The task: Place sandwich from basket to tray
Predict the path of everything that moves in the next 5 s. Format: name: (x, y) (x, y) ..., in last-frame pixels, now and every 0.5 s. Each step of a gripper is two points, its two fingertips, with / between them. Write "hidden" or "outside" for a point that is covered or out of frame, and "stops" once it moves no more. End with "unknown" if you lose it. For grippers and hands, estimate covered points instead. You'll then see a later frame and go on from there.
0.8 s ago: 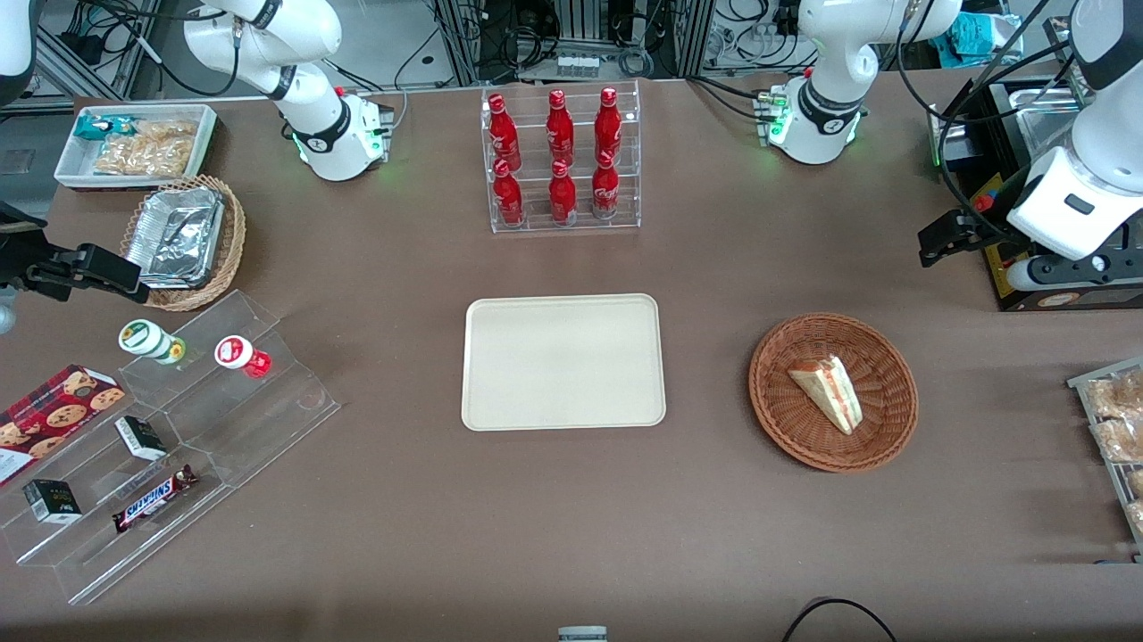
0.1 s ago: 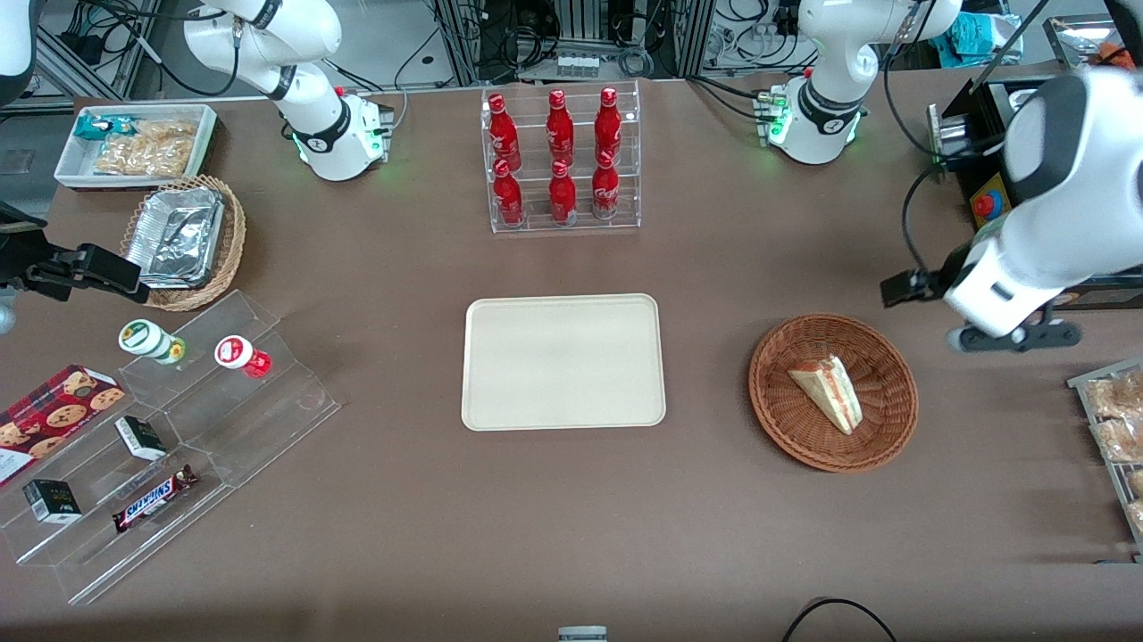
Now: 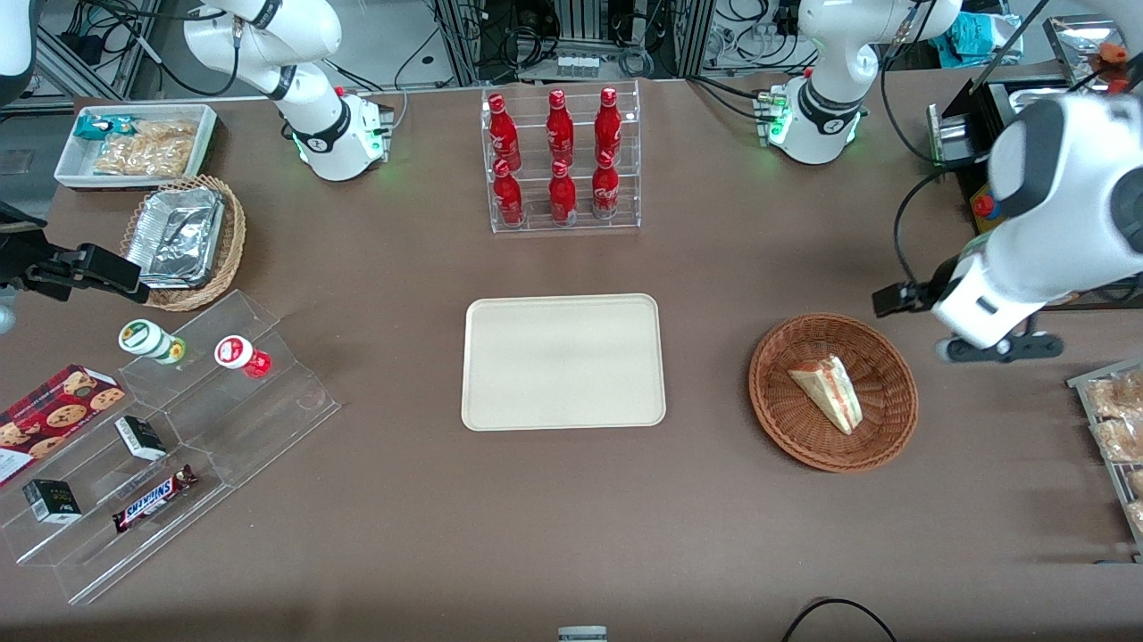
wrapped triangular sandwich: (829, 392) (829, 392) (828, 392) (826, 389) (823, 387) (786, 384) (688, 385) (598, 374) (569, 366) stops
gripper: (879, 313)/(941, 309) (843, 352)/(894, 341) (830, 375)/(864, 343) (815, 389)/(843, 357) (826, 379)/(834, 371) (791, 363)/(798, 360) (694, 364)/(701, 363) (596, 352)/(604, 351) (565, 347)/(572, 346) (553, 347)/(577, 343) (582, 350)/(633, 338)

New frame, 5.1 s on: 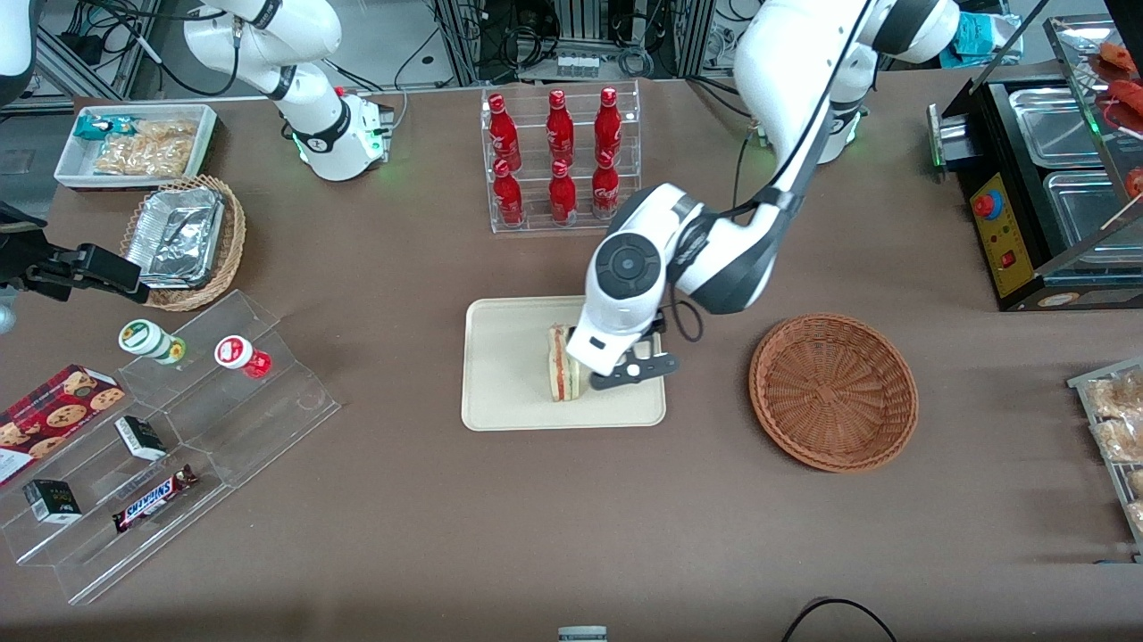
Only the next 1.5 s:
gripper: (590, 349)/(641, 337) (679, 353)/(731, 334) (755, 334)/(811, 317) (844, 297)/(906, 287)

